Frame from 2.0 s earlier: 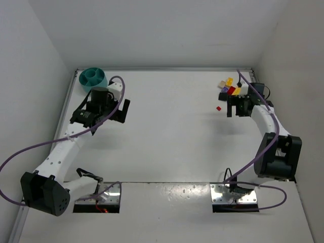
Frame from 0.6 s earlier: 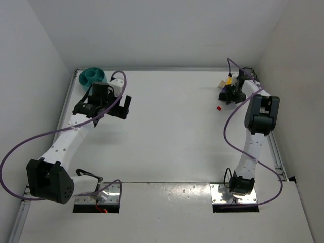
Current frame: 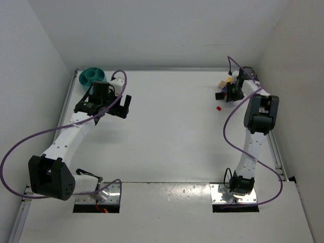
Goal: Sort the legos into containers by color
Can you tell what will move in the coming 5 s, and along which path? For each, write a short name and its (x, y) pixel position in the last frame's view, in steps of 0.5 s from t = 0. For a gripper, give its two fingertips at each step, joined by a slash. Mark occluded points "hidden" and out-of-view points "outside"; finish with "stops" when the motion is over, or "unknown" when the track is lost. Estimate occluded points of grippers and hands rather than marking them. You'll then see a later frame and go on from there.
small purple lego plate: (225, 92) (214, 104) (179, 113) (159, 118) (156, 119) (155, 120) (141, 104) (126, 86) hidden hidden hidden
robot's left gripper: (111, 104)/(127, 111) (119, 105)/(133, 110) (140, 108)/(149, 107) (150, 109)/(155, 107) (153, 116)/(156, 112) (155, 117)/(156, 115) (146, 109)/(147, 108) (102, 76)/(105, 75) (89, 76)/(92, 77) (94, 79)/(96, 80) (94, 77)/(96, 79)
robot's right gripper: (228, 101)/(232, 101) (216, 109)/(220, 108) (176, 113)/(177, 111) (161, 121)/(163, 118) (158, 121)/(160, 118) (157, 122)/(159, 118) (162, 123)/(167, 115) (178, 112)/(186, 106) (183, 108)/(191, 103) stops

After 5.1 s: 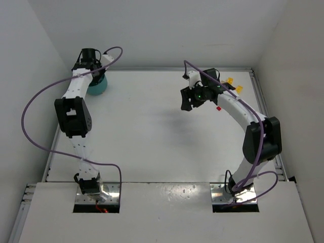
purple lego brick: hidden hidden hidden (225, 89) (225, 89) (225, 90) (224, 90) (224, 90) hidden hidden (172, 109)
black square lego: hidden hidden hidden (220, 96) (220, 96) (220, 96) (220, 96) (220, 96) (217, 99) (214, 106) (210, 115)
tiny red lego: (219, 108) (219, 108) (219, 108) (219, 108) (219, 108) (219, 108) (219, 108) (219, 108) (219, 108) (219, 112) (219, 118)
tiny red lego: hidden hidden hidden hidden hidden hidden hidden hidden (221, 99) (220, 105) (217, 114)
robot's left gripper: (94, 78)/(96, 80) (86, 77)/(93, 82) (90, 69)/(103, 76) (117, 75)/(133, 83) (121, 77)/(136, 85) (121, 77)/(136, 85) (122, 78)/(137, 86) (122, 78)/(137, 86) (122, 79)/(137, 86) (129, 98)/(141, 103) (145, 108)/(151, 107)
robot's right gripper: (182, 108)/(190, 103) (182, 108)/(190, 104) (192, 98)/(199, 96) (216, 85)/(224, 84) (221, 87)/(229, 86) (222, 90)/(230, 89) (221, 89)/(229, 88) (220, 88)/(228, 87) (219, 93)/(225, 92) (207, 102)/(212, 101) (169, 114)/(172, 110)

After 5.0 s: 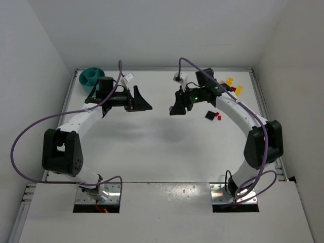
purple lego brick: (172, 109) (162, 121) hidden hidden (131, 97) (102, 75) hidden hidden hidden hidden hidden
robot's left gripper: (145, 108)/(151, 107) (152, 112)/(156, 110) (159, 118)/(161, 117) (160, 119)/(161, 119) (129, 89)/(130, 89) (96, 71)/(98, 73) (90, 79)/(92, 81) (89, 79)/(91, 81) (86, 74)/(93, 82) (96, 64)/(113, 74) (113, 78)/(130, 83)
robot's right gripper: (171, 113)/(173, 109) (162, 125)/(164, 120) (159, 123)/(162, 118) (159, 125)/(161, 118) (170, 122)/(175, 112) (180, 121)/(187, 113) (182, 119)/(189, 112) (182, 119)/(189, 112) (184, 117)/(191, 110) (216, 99)/(226, 97) (235, 84)/(244, 84)

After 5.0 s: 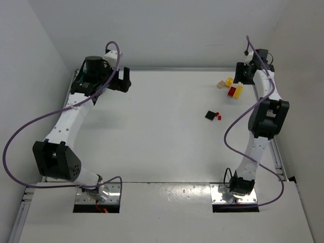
short yellow lego brick: (229, 82) (229, 83) (228, 83) (226, 86) (214, 96) (174, 103) (160, 111) (152, 111) (136, 92) (93, 67) (73, 78)
tan lego brick: (221, 84) (221, 84) (214, 85) (207, 85) (207, 85) hidden hidden (207, 85) (207, 85) hidden hidden
robot's left gripper: (114, 78)/(130, 83) (115, 78)/(131, 83) (114, 77)/(131, 82) (113, 77)/(130, 82) (119, 87)/(134, 93) (139, 102)/(147, 102) (149, 109)/(155, 107) (154, 112)/(156, 112) (136, 83)/(138, 83) (81, 62)/(84, 62) (67, 75)/(70, 74)
robot's right gripper: (235, 82)/(243, 83) (230, 83)/(237, 85) (228, 81)/(235, 84) (226, 83)/(229, 84) (217, 101)/(220, 101) (176, 108)/(178, 105) (161, 116)/(163, 112) (157, 119)/(159, 115) (167, 116)/(173, 108) (176, 111)/(184, 104) (179, 110)/(187, 104)

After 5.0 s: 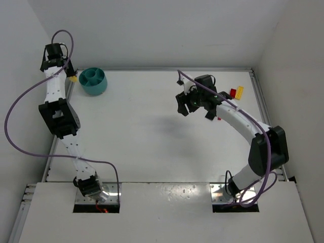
short yellow lego brick: (73, 78) (76, 80) (79, 77) (83, 80) (86, 83) hidden hidden hidden hidden hidden (86, 83)
long yellow lego plate: (239, 93) (239, 93) (239, 93) (239, 93) (239, 93) (239, 93) (239, 93) (240, 92) (241, 92) (231, 95) (183, 106)
robot's left gripper: (68, 75)/(71, 75) (72, 77)/(75, 77) (75, 73)/(78, 73) (72, 78)/(85, 76) (67, 54)/(84, 53) (96, 76)/(112, 78) (96, 76)/(112, 78) (97, 77)/(113, 79) (97, 77)/(113, 79) (101, 86)/(116, 87) (137, 102)/(145, 103)
robot's right gripper: (179, 110)/(187, 104) (180, 110)/(188, 105) (181, 111)/(188, 105) (185, 109)/(193, 104) (224, 101)/(234, 102) (240, 95)/(249, 98) (238, 95)/(247, 97) (238, 93)/(247, 96) (237, 94)/(244, 96) (234, 106)/(237, 107) (182, 103)/(184, 101)

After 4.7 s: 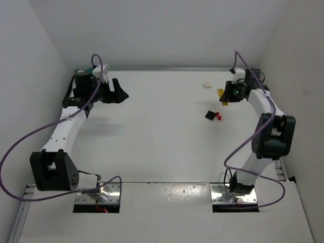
long yellow lego plate: (223, 97) (166, 110) (158, 118) (152, 113) (107, 83) (69, 72) (82, 75) (83, 77) (83, 77) hidden (81, 75)
robot's left gripper: (115, 94)/(128, 95) (144, 107)/(150, 106) (154, 111)/(156, 111) (154, 111)/(155, 110) (94, 72)/(96, 72) (60, 66)/(63, 65) (74, 70)/(77, 69) (78, 72)/(81, 72) (77, 74)/(90, 73) (97, 56)/(115, 59) (109, 73)/(126, 76)
robot's right gripper: (221, 100)/(224, 99) (168, 114)/(170, 112) (160, 120)/(162, 117) (161, 119)/(162, 116) (172, 109)/(179, 101) (179, 108)/(186, 102) (180, 108)/(188, 102) (180, 110)/(188, 104) (186, 107)/(195, 103) (218, 100)/(227, 101) (224, 96)/(235, 99)

